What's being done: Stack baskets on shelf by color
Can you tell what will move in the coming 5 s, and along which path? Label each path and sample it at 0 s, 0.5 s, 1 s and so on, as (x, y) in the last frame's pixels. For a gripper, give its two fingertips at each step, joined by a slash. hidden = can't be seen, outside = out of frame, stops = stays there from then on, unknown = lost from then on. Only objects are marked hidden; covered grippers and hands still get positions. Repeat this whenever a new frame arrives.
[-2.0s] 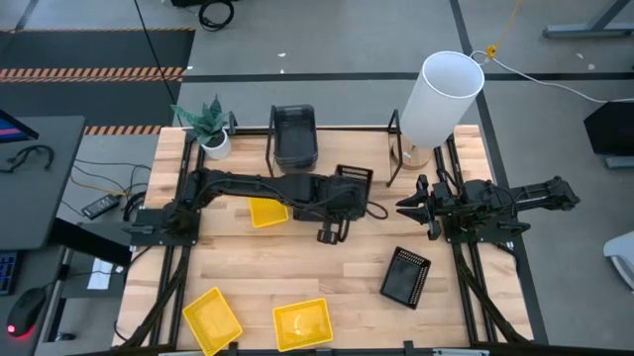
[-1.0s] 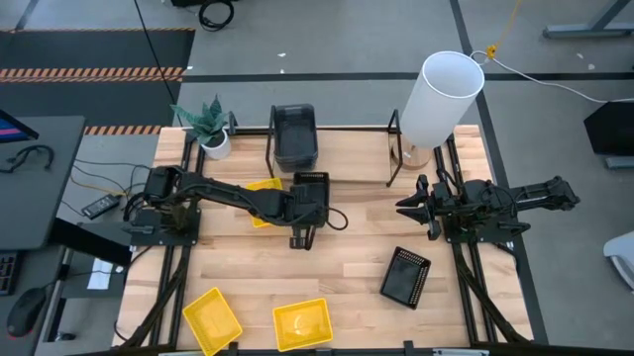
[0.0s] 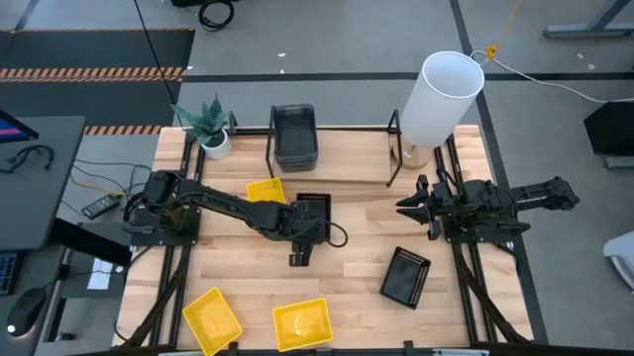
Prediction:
robot's left gripper: (312, 230)/(312, 241) (315, 209)/(315, 218) (279, 190)/(280, 196) (248, 197)/(249, 201) (247, 204)/(247, 207) (250, 210)/(250, 213) (250, 220)/(249, 224) stops
robot's right gripper: (397, 210)/(395, 205) (397, 210)/(395, 205) (397, 210)/(395, 205) (397, 210)/(395, 205) (397, 210)/(395, 205) (397, 210)/(395, 205) (397, 210)/(395, 205) (400, 205)/(399, 199) (384, 213)/(383, 209) (381, 231)/(382, 229) (389, 250)/(391, 245)

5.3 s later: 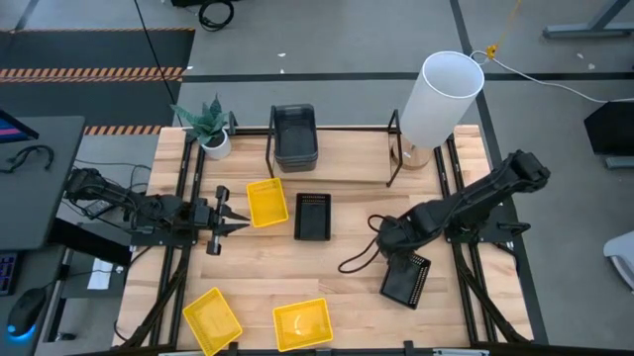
black perforated basket: (313, 217) (313, 217) (313, 217) (313, 217) (313, 217) (313, 217) (322, 220) (333, 226) stops
black perforated basket: (405, 278) (394, 274) (383, 269) (372, 265) (345, 236) (317, 207) (323, 214) (334, 223) stops
black perforated basket: (313, 218) (313, 218) (313, 218) (313, 218) (313, 218) (313, 218) (322, 221) (333, 227) stops
robot's right gripper: (402, 252)/(405, 244) (410, 259)/(415, 250) (395, 254)/(398, 247) (367, 242)/(367, 241) (336, 202)/(336, 202) (306, 185)/(306, 185) (308, 196)/(308, 196) (324, 206)/(324, 205) (327, 213)/(327, 208) (333, 213)/(334, 207) (334, 213)/(336, 202)

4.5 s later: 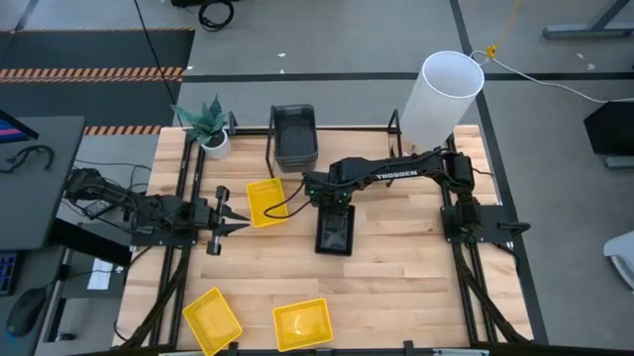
black perforated basket: (335, 230) (335, 230) (335, 230) (335, 230) (335, 230) (335, 230) (335, 230) (335, 230) (335, 230) (335, 224) (336, 211)
black perforated basket: (335, 227) (335, 227) (335, 227) (335, 227) (335, 227) (335, 228) (335, 229) (335, 229) (335, 229) (335, 223) (336, 211)
black perforated basket: (335, 231) (335, 231) (335, 231) (335, 231) (335, 231) (335, 231) (335, 231) (335, 231) (335, 231) (335, 225) (336, 212)
robot's right gripper: (333, 213)/(334, 207) (334, 213)/(336, 202) (327, 209)/(329, 193) (333, 221)/(335, 205) (335, 223)/(337, 208) (340, 224)/(340, 210) (339, 222)/(340, 209) (326, 230)/(327, 217) (335, 238)/(337, 225) (336, 241)/(339, 222) (336, 223)/(339, 202)

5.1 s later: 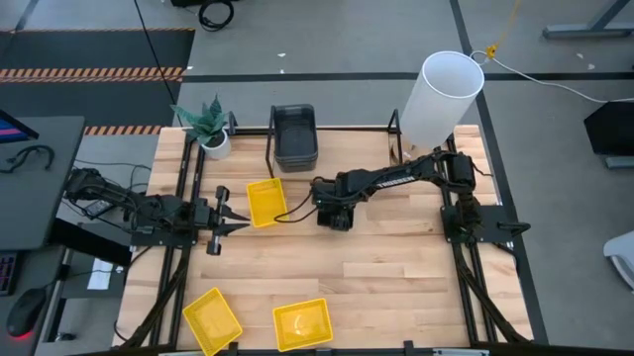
black perforated basket: (336, 205) (338, 202) (338, 207) (338, 208) (338, 207) (339, 207) (339, 200) (338, 182) (334, 165) (331, 157) (331, 155)
black perforated basket: (336, 204) (338, 201) (338, 206) (338, 207) (338, 206) (339, 206) (339, 199) (338, 181) (334, 164) (331, 156) (331, 154)
black perforated basket: (336, 206) (338, 203) (338, 208) (338, 209) (338, 208) (339, 208) (339, 201) (338, 183) (334, 166) (331, 158) (331, 156)
robot's right gripper: (336, 217)/(339, 196) (333, 215)/(336, 193) (330, 237)/(330, 213) (326, 239)/(327, 217) (330, 237)/(331, 221) (334, 233)/(335, 222) (339, 231)/(339, 230) (342, 211)/(342, 209) (333, 181)/(334, 180) (326, 184)/(326, 183) (328, 178)/(328, 175)

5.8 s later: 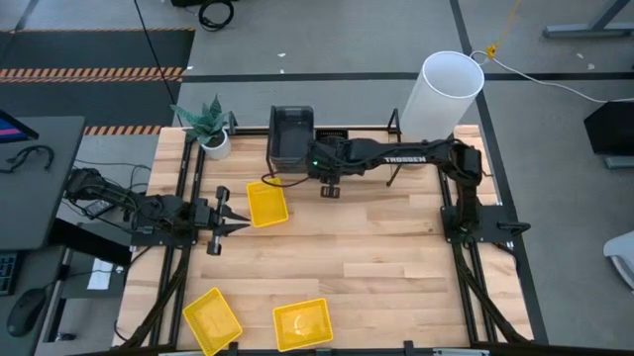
robot's left gripper: (250, 221)/(250, 224) (250, 221)/(250, 224) (250, 221)/(250, 224) (250, 220)/(250, 225) (250, 220)/(250, 225) (250, 220)/(250, 225) (250, 220)/(249, 224) (252, 228)/(251, 229) (244, 274)/(244, 274) (233, 304)/(233, 305) (233, 307)/(230, 316)
robot's right gripper: (323, 175)/(324, 165) (330, 181)/(331, 169) (335, 193)/(337, 181) (354, 205)/(354, 192) (374, 209)/(373, 196) (379, 216)/(377, 204) stops

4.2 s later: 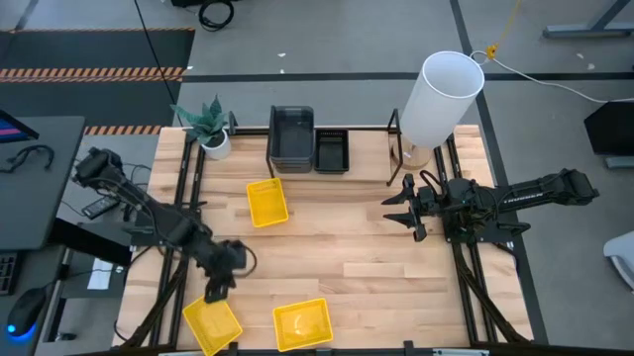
yellow basket: (212, 321) (212, 321) (212, 322) (211, 324) (219, 307) (232, 277) (245, 248) (250, 238) (256, 227) (260, 221) (260, 232)
yellow basket: (266, 202) (266, 202) (266, 202) (266, 202) (266, 202) (266, 202) (266, 202) (265, 207) (263, 213) (261, 220) (260, 232)
robot's left gripper: (235, 287)/(235, 287) (236, 314)/(235, 318) (226, 306)/(222, 315) (228, 306)/(224, 314) (229, 306)/(224, 312) (234, 290)/(233, 290) (251, 232)/(250, 232) (261, 191)/(261, 191) (271, 189)/(270, 189) (274, 211)/(273, 211) (272, 224)/(268, 226)

